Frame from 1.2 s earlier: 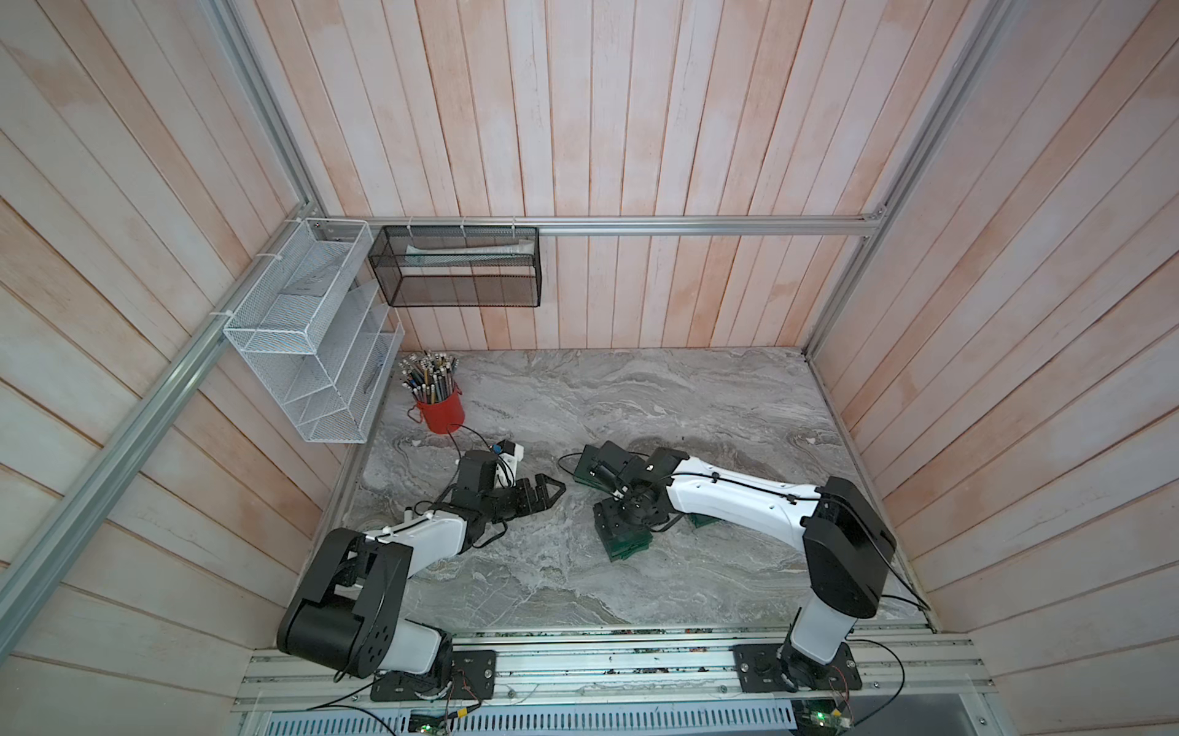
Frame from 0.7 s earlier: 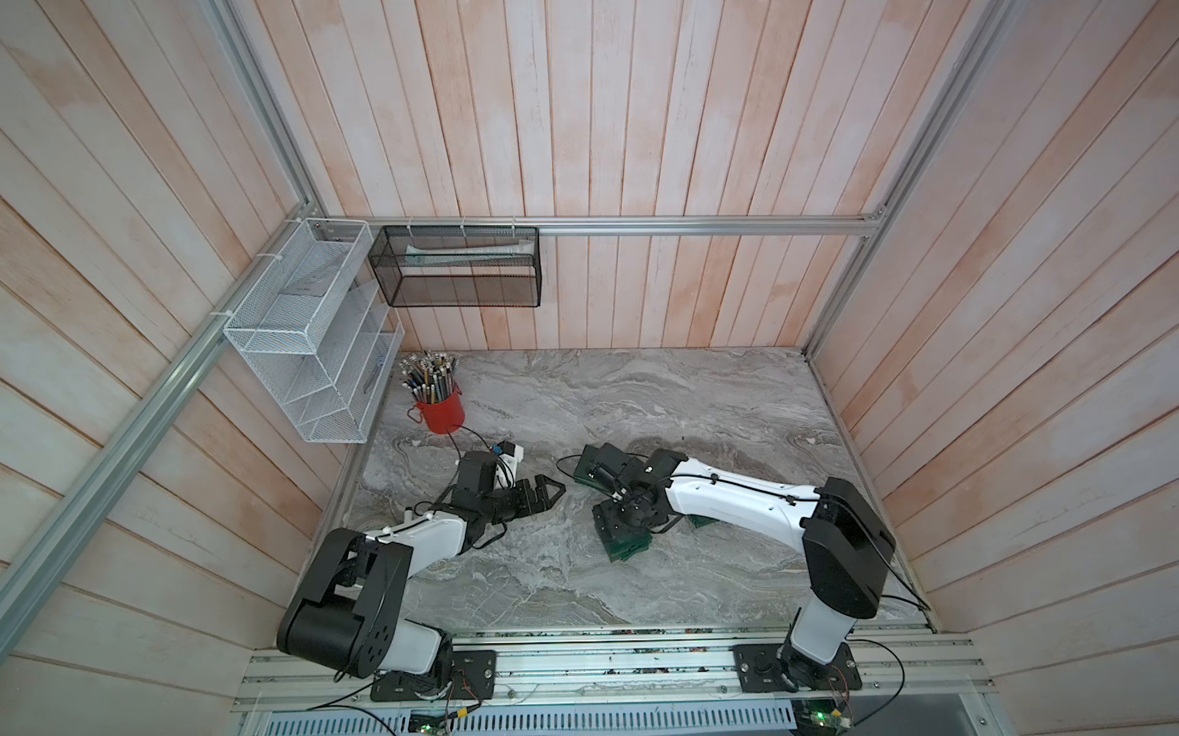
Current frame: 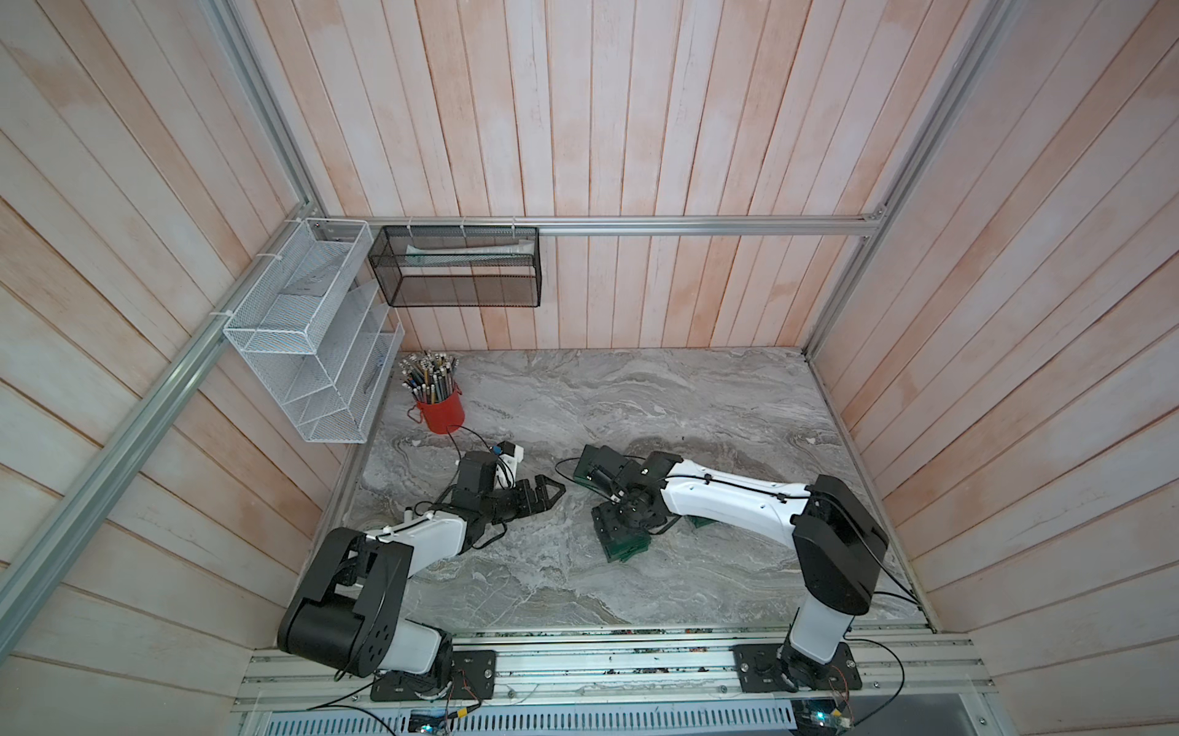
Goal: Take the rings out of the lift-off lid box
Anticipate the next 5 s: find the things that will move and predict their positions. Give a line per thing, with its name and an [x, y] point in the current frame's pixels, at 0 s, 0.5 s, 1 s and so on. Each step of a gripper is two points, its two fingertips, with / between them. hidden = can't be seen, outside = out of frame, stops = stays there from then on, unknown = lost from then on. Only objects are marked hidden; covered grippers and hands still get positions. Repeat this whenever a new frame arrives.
robot's left gripper: [535, 499]/[564, 489] [535, 499]/[564, 489] [535, 499]/[564, 489] [535, 498]/[564, 489] [535, 499]/[564, 489] [535, 500]/[564, 490] [535, 501]/[564, 491] [534, 504]/[562, 496] [548, 542]/[573, 537] [570, 541]/[594, 540] [579, 538]/[596, 537]

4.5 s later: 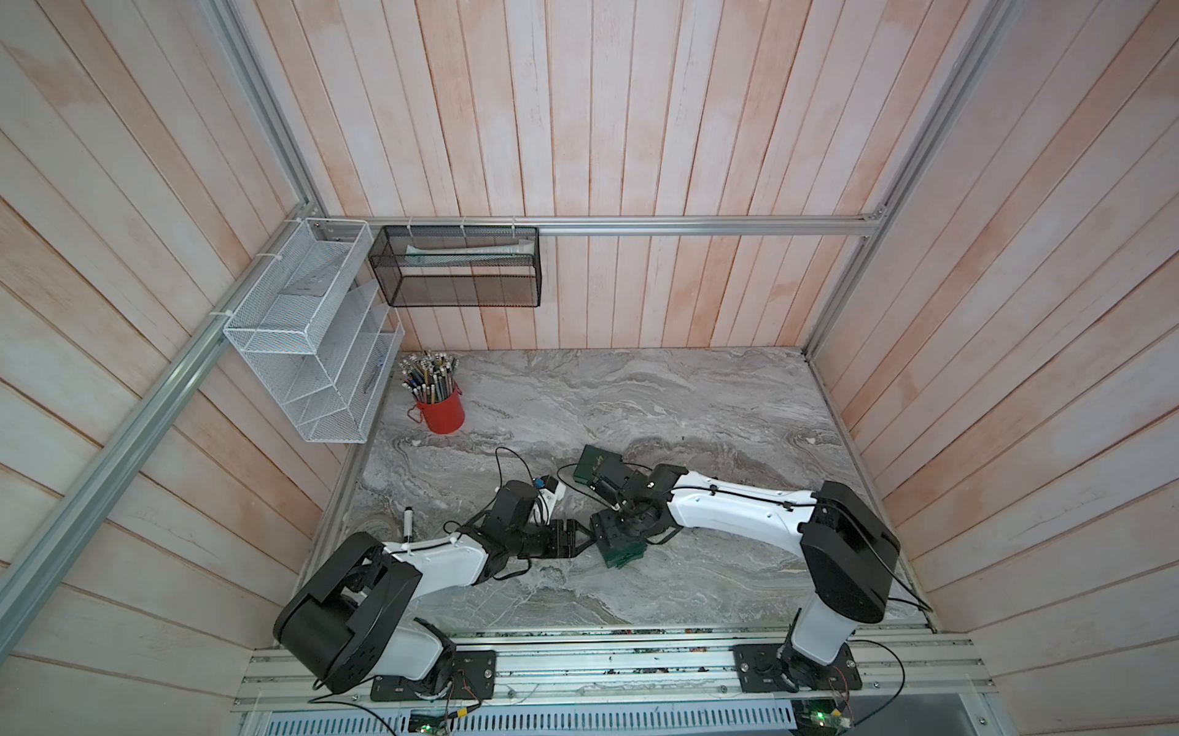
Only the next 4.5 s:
robot's left gripper: [571, 541]/[594, 539] [580, 538]/[596, 538] [587, 541]/[595, 541] [591, 540]/[598, 540] [582, 535]/[599, 534] [550, 524]/[582, 518] [497, 462]/[532, 448] [424, 445]/[466, 432] [421, 451]/[465, 442] [421, 450]/[466, 441]
robot's right gripper: [599, 540]/[635, 528] [601, 538]/[637, 527] [601, 538]/[637, 527] [604, 541]/[640, 530] [608, 542]/[644, 529] [606, 534]/[649, 522] [680, 440]/[725, 442] [782, 451]/[830, 471] [785, 447]/[830, 467] [767, 444]/[813, 456]

